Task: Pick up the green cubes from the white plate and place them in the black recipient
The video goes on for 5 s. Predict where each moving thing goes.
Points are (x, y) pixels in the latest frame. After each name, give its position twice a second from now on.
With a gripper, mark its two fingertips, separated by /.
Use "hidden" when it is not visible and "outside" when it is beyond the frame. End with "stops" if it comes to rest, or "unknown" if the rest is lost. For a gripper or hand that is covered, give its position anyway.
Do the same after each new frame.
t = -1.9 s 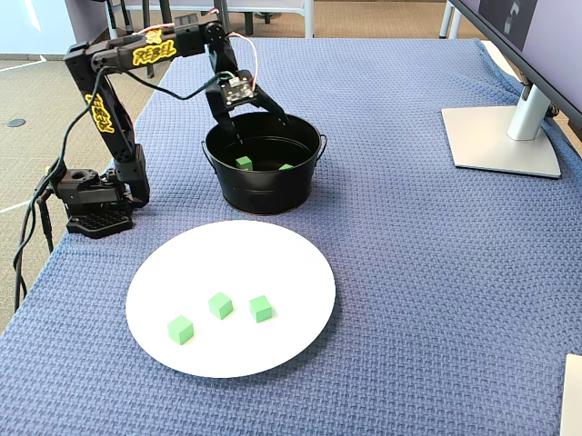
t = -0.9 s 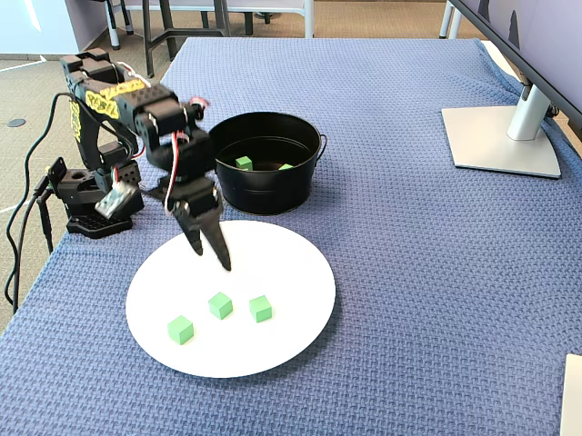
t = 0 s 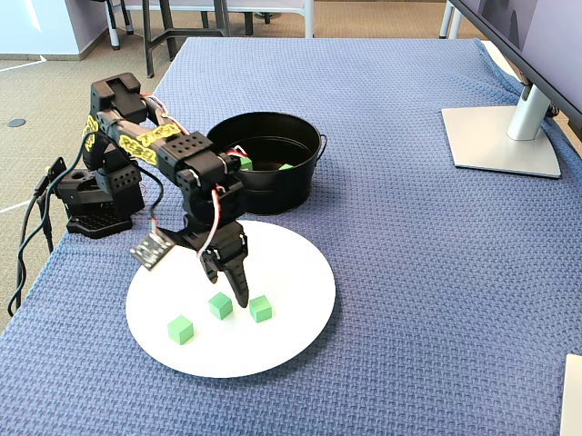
green cube: (220, 305) (220, 305) (220, 305) (214, 283) (227, 224) (260, 152) (275, 145) hidden hidden hidden hidden
gripper: (216, 287)/(236, 304) (212, 293)/(232, 307) (208, 298)/(225, 309) (210, 301)/(213, 303) (211, 228)/(214, 229) (260, 132)/(263, 131) (270, 144)/(289, 138) (262, 143)/(299, 131) (206, 251)/(232, 263) (166, 306)/(184, 331) (168, 315)/(185, 338)

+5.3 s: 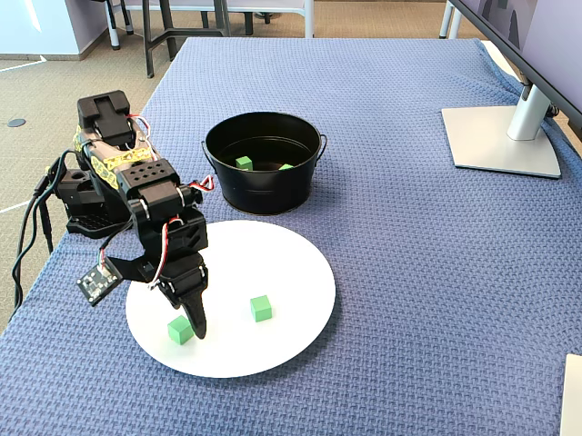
green cube: (180, 330) (180, 330) (180, 330) (178, 322) (176, 314) (221, 200) (268, 141) (280, 173) stops
gripper: (178, 312)/(194, 331) (181, 307)/(203, 321) (173, 315)/(195, 328) (172, 319)/(180, 323) (171, 310)/(174, 312) (220, 191)/(223, 191) (263, 130)/(266, 129) (262, 135)/(292, 128) (249, 181)/(283, 174) (224, 280)/(259, 281) (231, 298)/(261, 293)

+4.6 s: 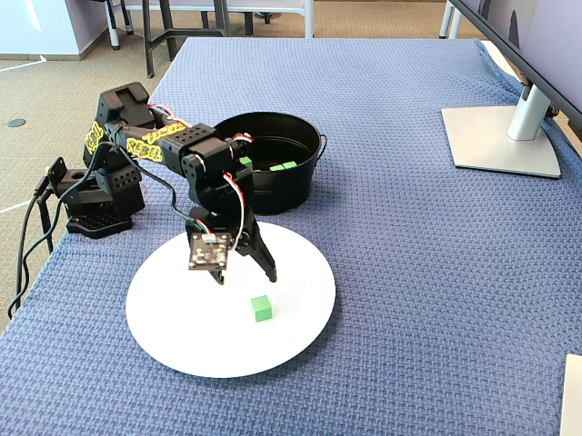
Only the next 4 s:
green cube: (261, 309) (261, 309) (250, 264) (239, 220) (228, 175) (246, 126) (254, 175) stops
gripper: (225, 286)/(261, 286) (234, 304)/(262, 299) (239, 317)/(260, 314) (235, 304)/(239, 304) (224, 180)/(228, 179) (243, 131)/(246, 131) (249, 133)/(277, 125) (214, 120)/(215, 120) (184, 161)/(184, 161)

